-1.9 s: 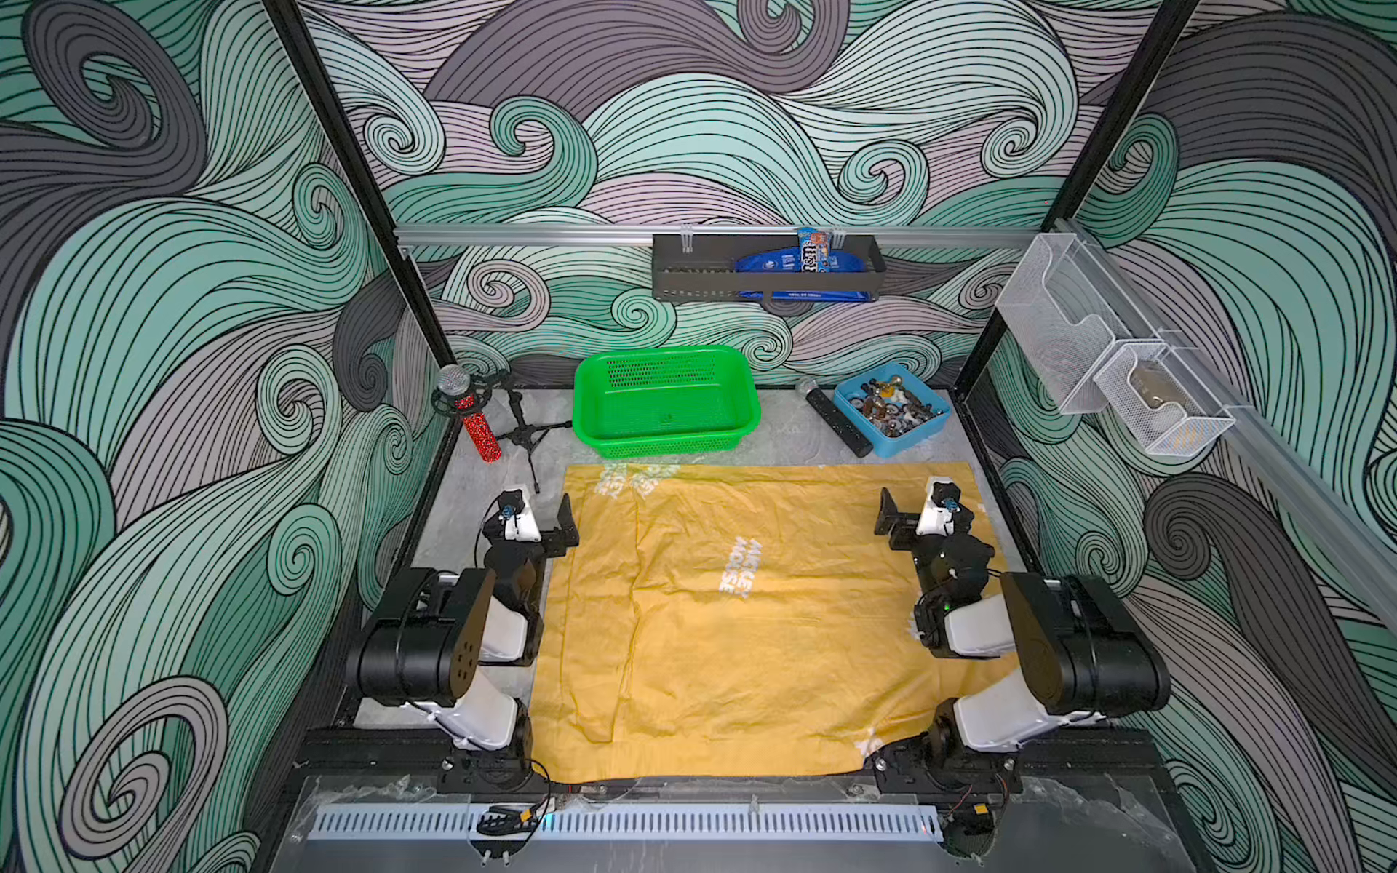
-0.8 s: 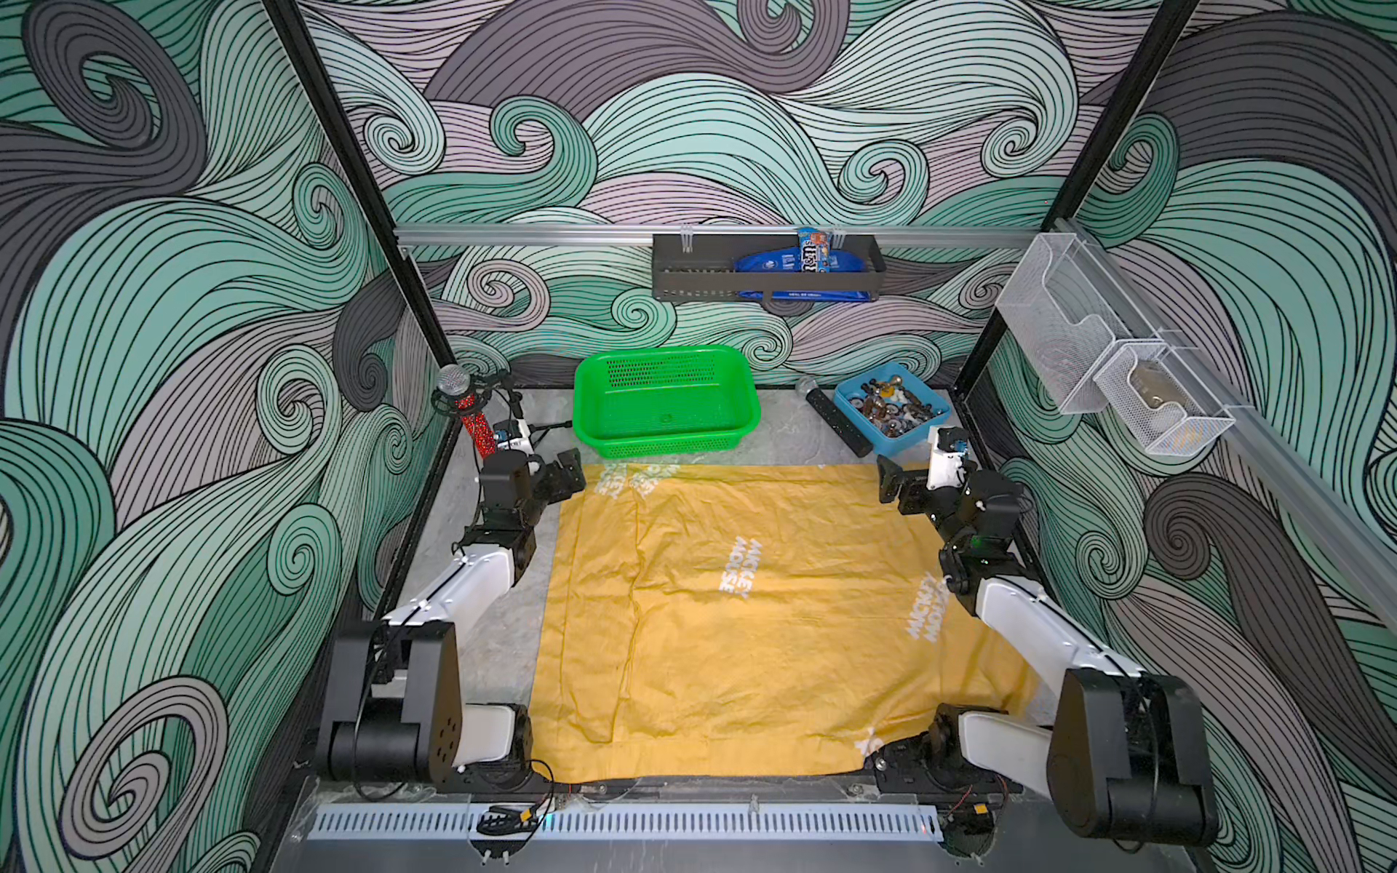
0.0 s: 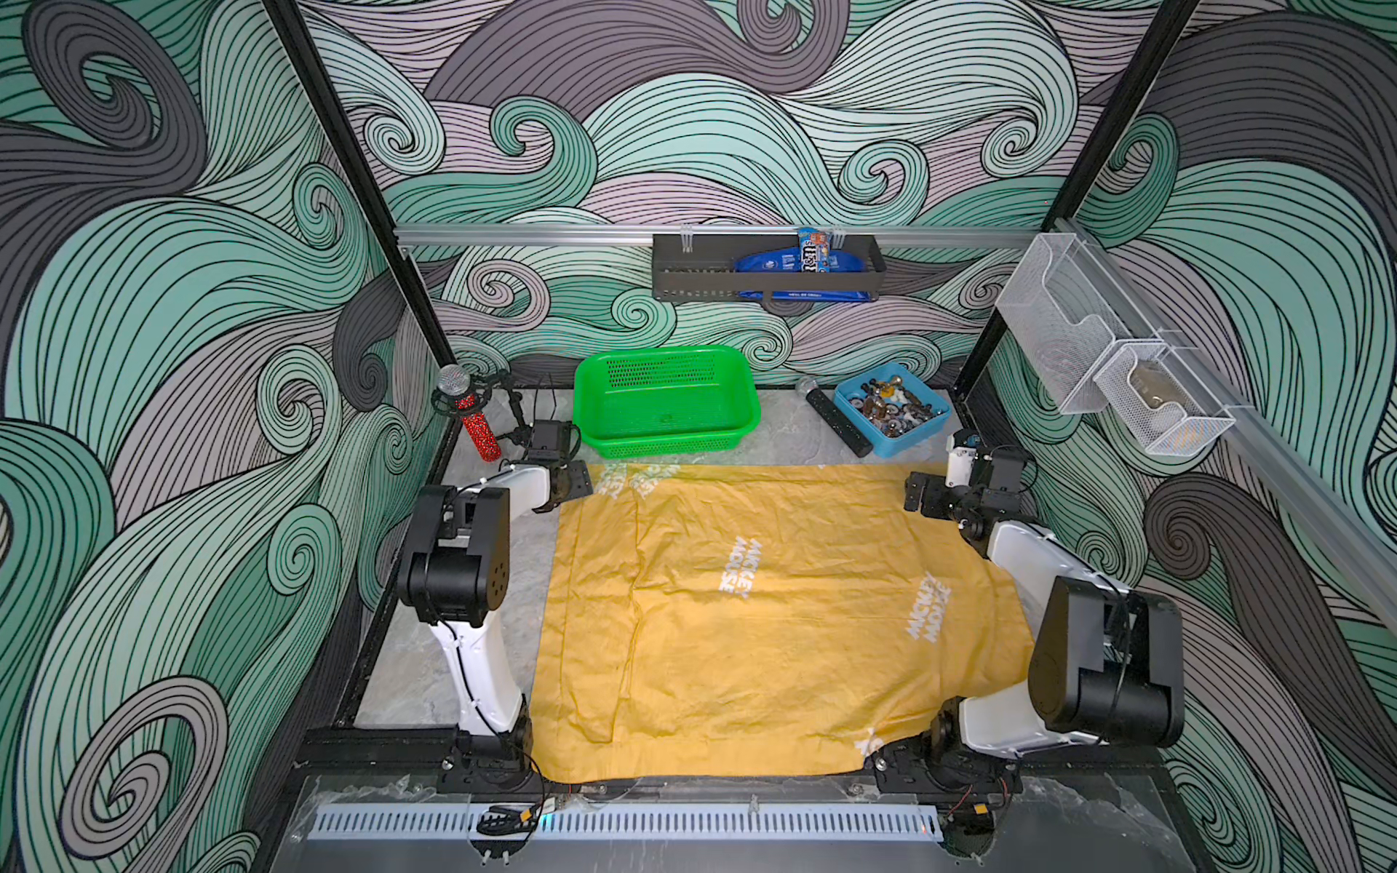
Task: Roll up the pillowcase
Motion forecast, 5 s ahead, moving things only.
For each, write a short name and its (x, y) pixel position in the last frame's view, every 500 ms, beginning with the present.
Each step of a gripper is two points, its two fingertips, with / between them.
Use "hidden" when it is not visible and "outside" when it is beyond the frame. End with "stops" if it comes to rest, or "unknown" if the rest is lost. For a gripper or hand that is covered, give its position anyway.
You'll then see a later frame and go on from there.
yellow Mickey Mouse pillowcase: (771, 618) (771, 618) (771, 618) (771, 618) (768, 618) (765, 618) (764, 618) (764, 616) (768, 606) (765, 554) (757, 523)
left gripper: (567, 471)/(585, 467) (574, 474)/(591, 469) (576, 469)/(594, 465) (578, 469)/(592, 467) (578, 472)/(587, 471) (578, 474)/(584, 474) (577, 475)/(583, 475) (574, 483)/(581, 483) (559, 469)/(565, 469) (557, 405)/(563, 405) (561, 401)/(567, 401)
right gripper: (908, 478)/(934, 480) (921, 474)/(943, 478) (923, 467)/(943, 471) (923, 469)/(940, 473) (926, 468)/(937, 471) (929, 465)/(937, 467) (931, 462)/(938, 464) (934, 457)/(940, 459) (961, 445)/(965, 447) (969, 413)/(973, 415) (966, 416)/(970, 418)

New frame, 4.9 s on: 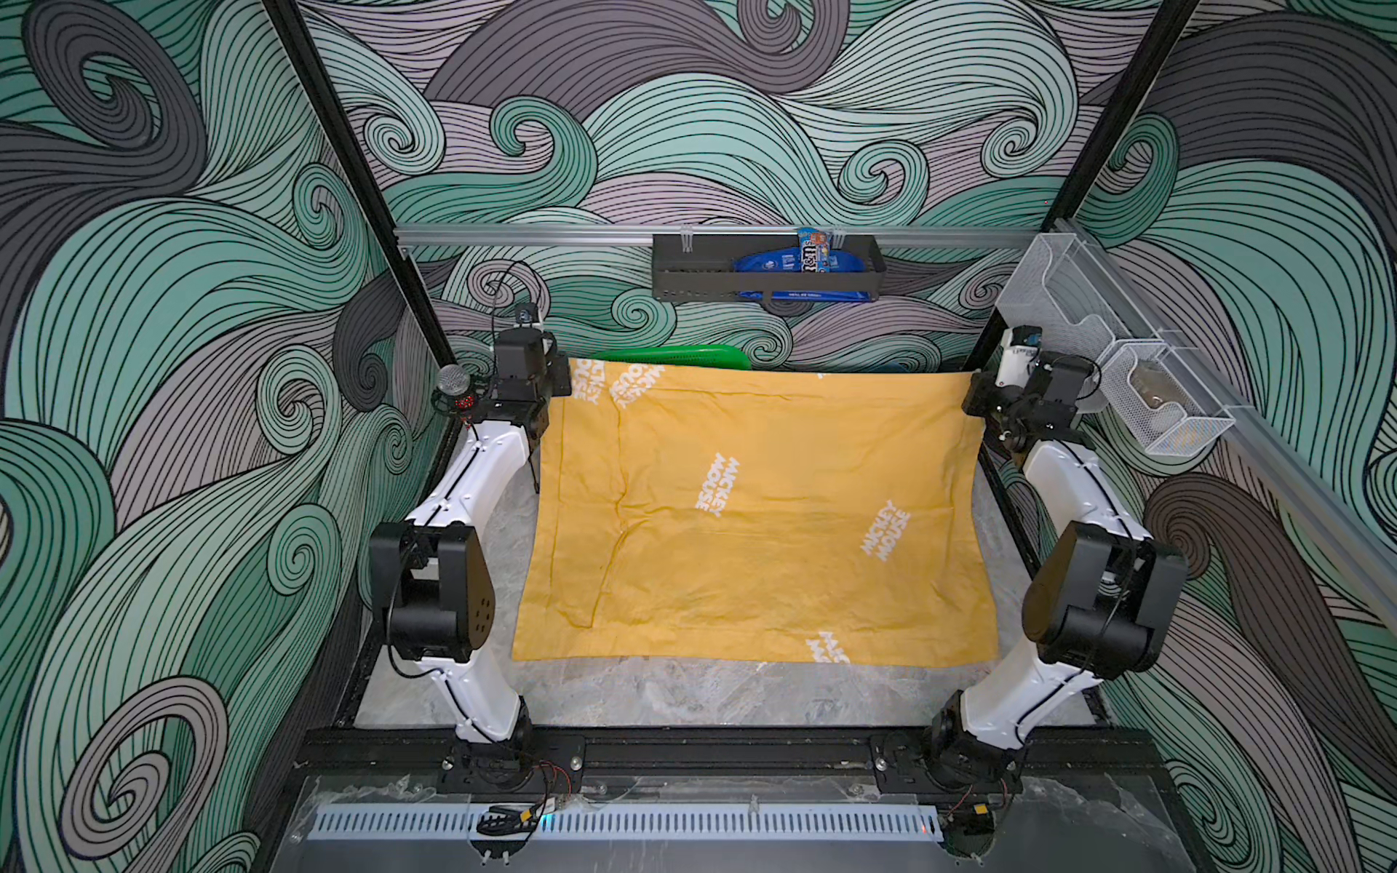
yellow Mickey Mouse pillowcase: (757, 519) (757, 535) (755, 560) (753, 581) (753, 583) (753, 585) (754, 586) (764, 589) stops
left gripper: (563, 386)/(570, 386) (554, 441)/(561, 441) (545, 505)/(550, 506) (536, 559)/(540, 561) (534, 575)/(538, 577) (539, 595)/(544, 598) (534, 597)/(542, 593) (522, 589)/(539, 570) (523, 640)/(561, 593) (526, 661)/(567, 607) (526, 663)/(566, 608)
right gripper: (965, 402)/(969, 404) (969, 456)/(974, 458) (964, 509)/(969, 512) (958, 560)/(963, 562) (948, 597)/(952, 599) (941, 619)/(946, 622) (944, 617)/(952, 625) (941, 576)/(965, 607) (799, 583)/(836, 614) (669, 632)/(712, 652) (624, 657)/(664, 673)

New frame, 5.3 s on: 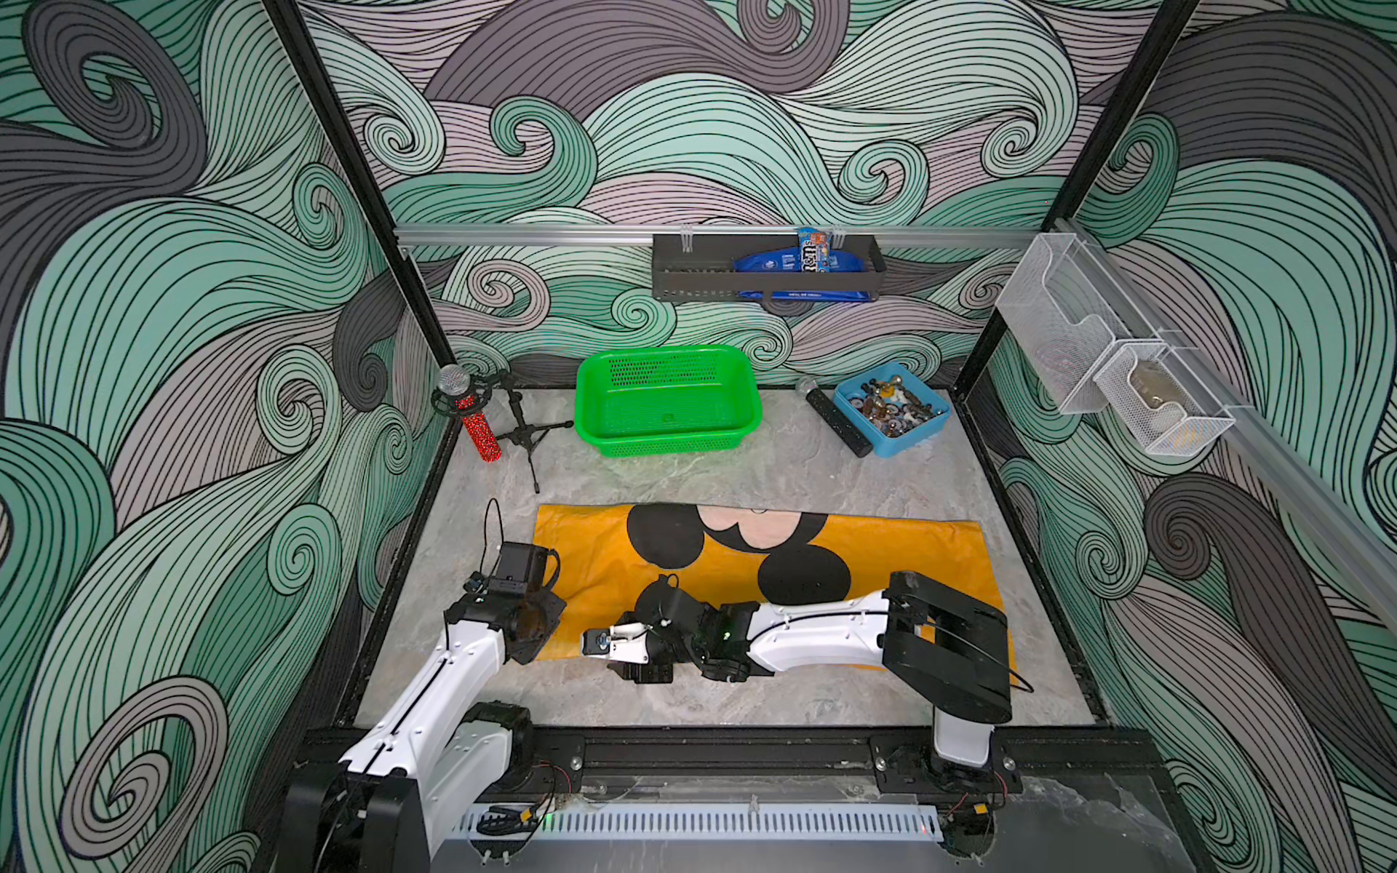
yellow Mickey Mouse pillowcase: (768, 589) (768, 589) (768, 589) (768, 590) (766, 592) (764, 594) (758, 593) (747, 590) (739, 589) stops
left gripper: (526, 663)/(565, 607) (520, 661)/(559, 605) (517, 668)/(559, 613) (517, 667)/(559, 613) (519, 666)/(562, 612) (526, 663)/(570, 612) (530, 640)/(575, 596) (517, 622)/(564, 582) (503, 609)/(553, 573) (502, 592)/(553, 560) (578, 555)/(618, 528)
right gripper: (611, 666)/(648, 681) (611, 659)/(637, 674) (609, 657)/(633, 672) (612, 656)/(636, 671) (622, 660)/(649, 678) (626, 661)/(660, 679) (648, 646)/(692, 660) (672, 644)/(711, 661) (717, 634)/(752, 655) (767, 598)/(800, 622) (780, 565)/(810, 587)

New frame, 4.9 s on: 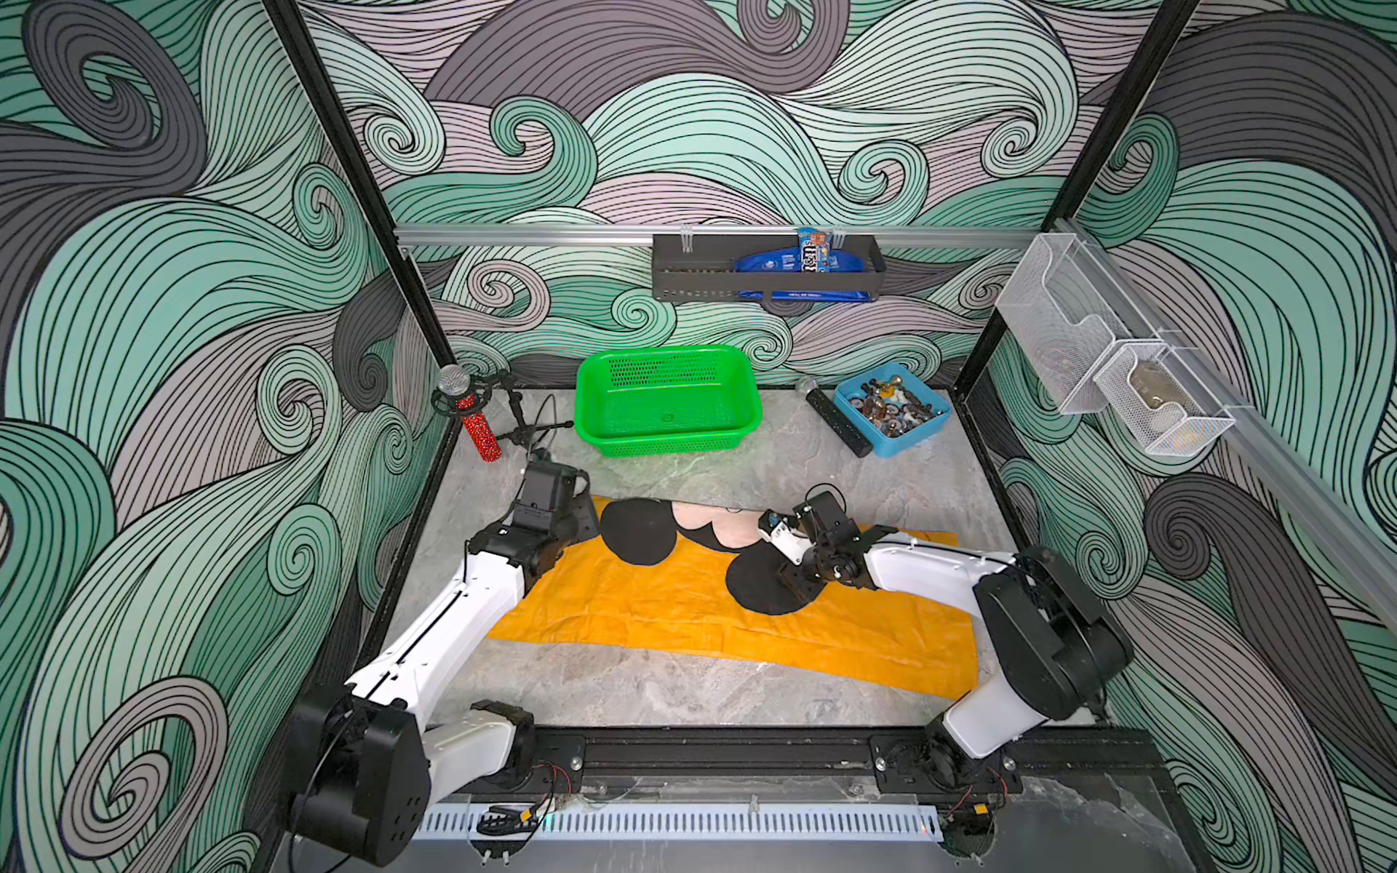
left gripper: (557, 552)/(598, 526) (720, 574)/(747, 543) (794, 589)/(825, 570) (803, 609)/(834, 589) stops
right gripper: (775, 572)/(806, 594) (812, 519)/(838, 548) (932, 550)/(954, 567) (945, 578)/(974, 602) (939, 571)/(967, 595) (936, 566)/(957, 584) (945, 564)/(958, 576) (914, 560)/(925, 569) (874, 560)/(885, 569) (857, 549)/(874, 559) (849, 536)/(879, 550)

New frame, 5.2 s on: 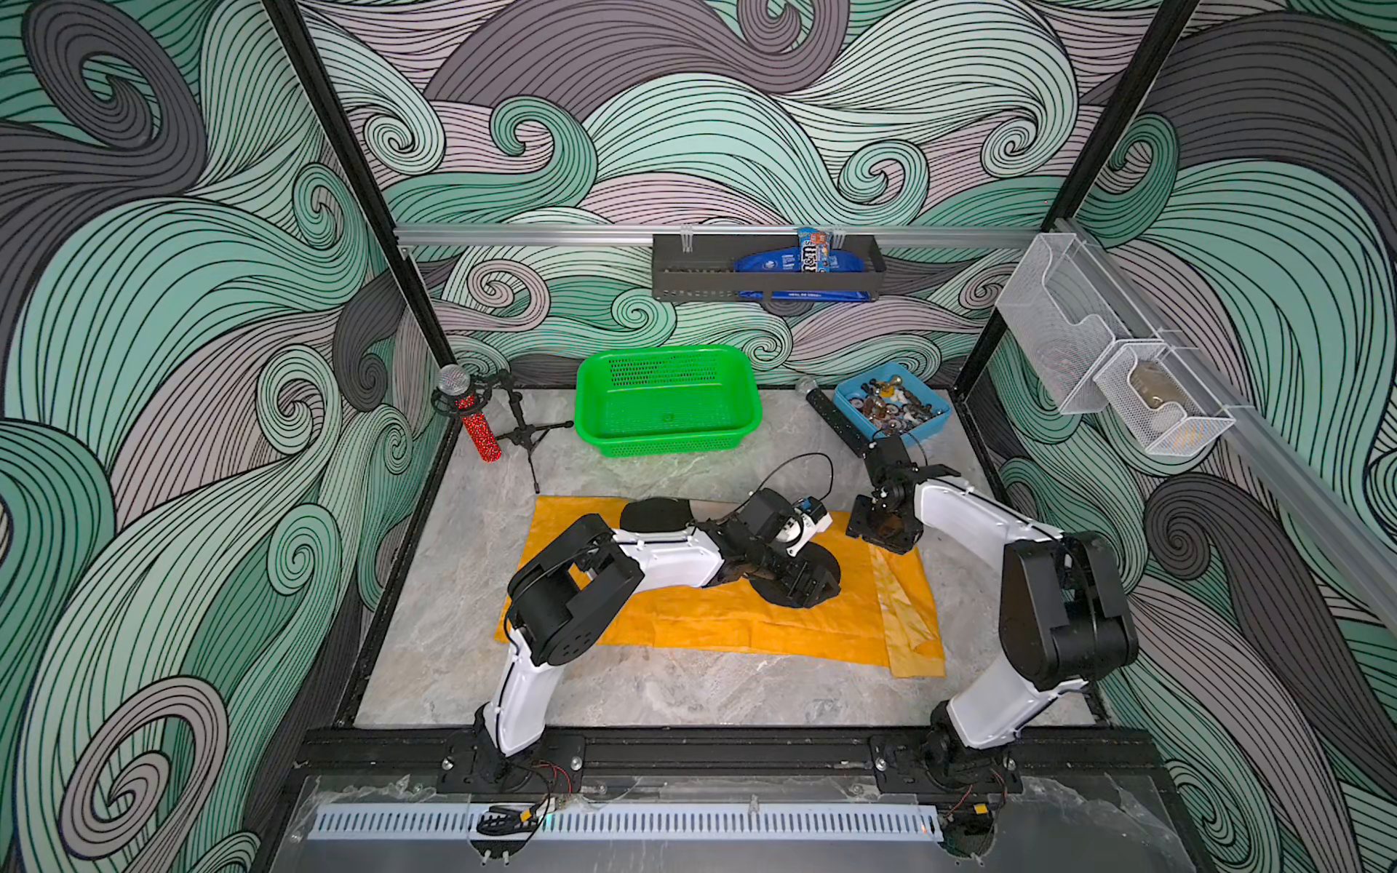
left gripper: (806, 605)/(836, 587) (827, 562)/(859, 545) (854, 549)/(884, 534) (868, 547)/(896, 534) (865, 547)/(893, 533) (862, 546)/(891, 533) (863, 541)/(886, 527) (864, 535)/(882, 522) (861, 532)/(880, 519) stops
right gripper: (847, 533)/(882, 548) (879, 565)/(917, 585) (892, 590)/(930, 617) (891, 600)/(930, 631) (886, 606)/(924, 636) (882, 611)/(919, 642) (873, 622)/(910, 649) (863, 634)/(900, 656) (858, 641)/(896, 663) (854, 648)/(893, 670) (878, 603)/(917, 627)

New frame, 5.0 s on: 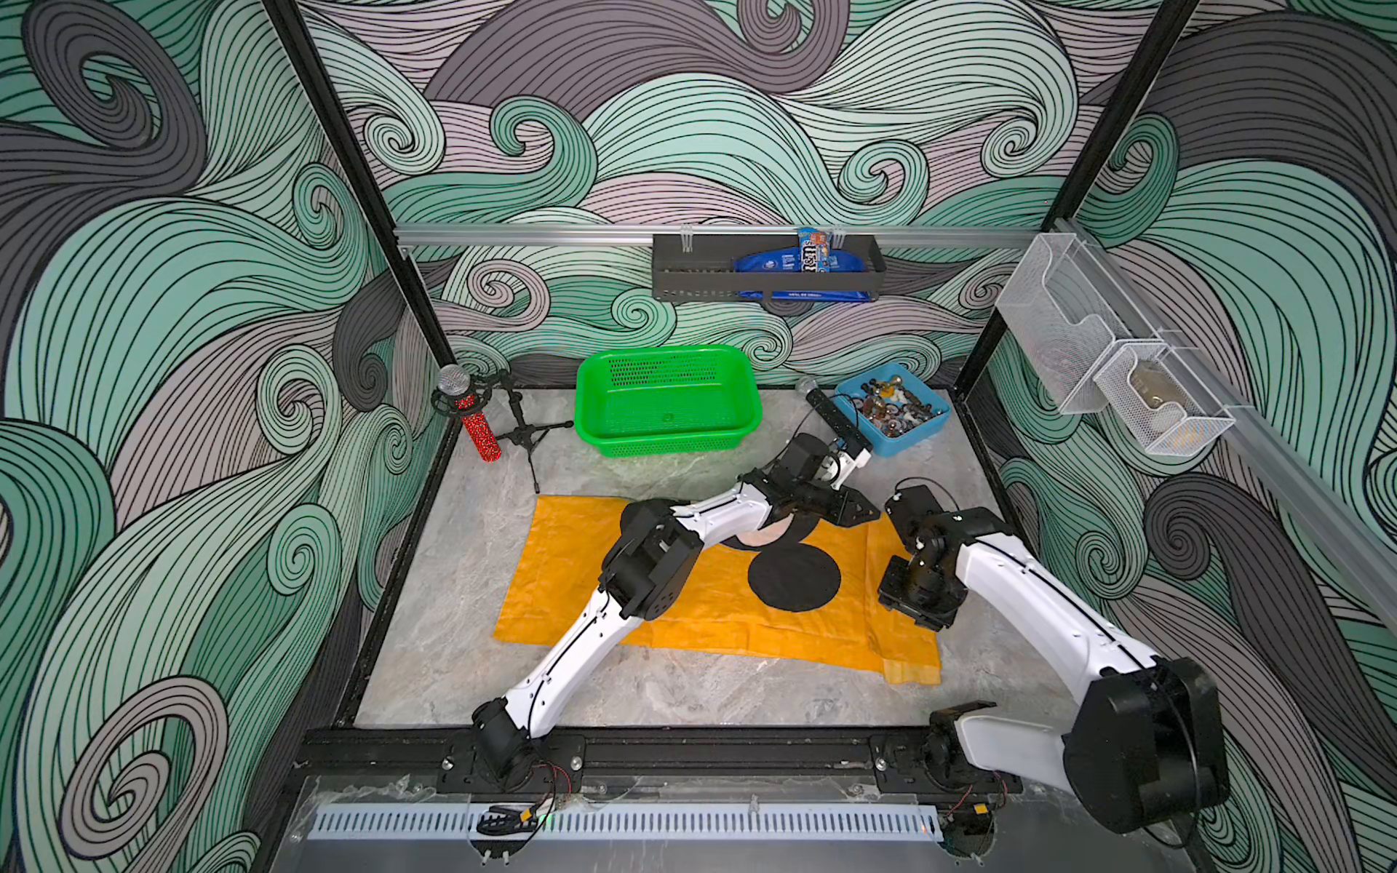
left gripper: (853, 526)/(880, 513) (839, 519)/(871, 503) (811, 541)/(844, 524) (792, 553)/(829, 537) (787, 559)/(822, 542) (781, 564)/(816, 547) (772, 574)/(803, 557) (767, 584)/(796, 568) (781, 602)/(812, 588) (817, 631)/(851, 619) (834, 644)/(867, 635)
right gripper: (880, 600)/(919, 624) (903, 579)/(941, 603) (907, 574)/(940, 596) (903, 573)/(930, 591) (902, 563)/(920, 576) (885, 553)/(897, 563) (849, 554)/(860, 562) (833, 545)/(854, 559) (836, 530)/(865, 548) (847, 520)/(876, 535) (840, 524)/(867, 535)

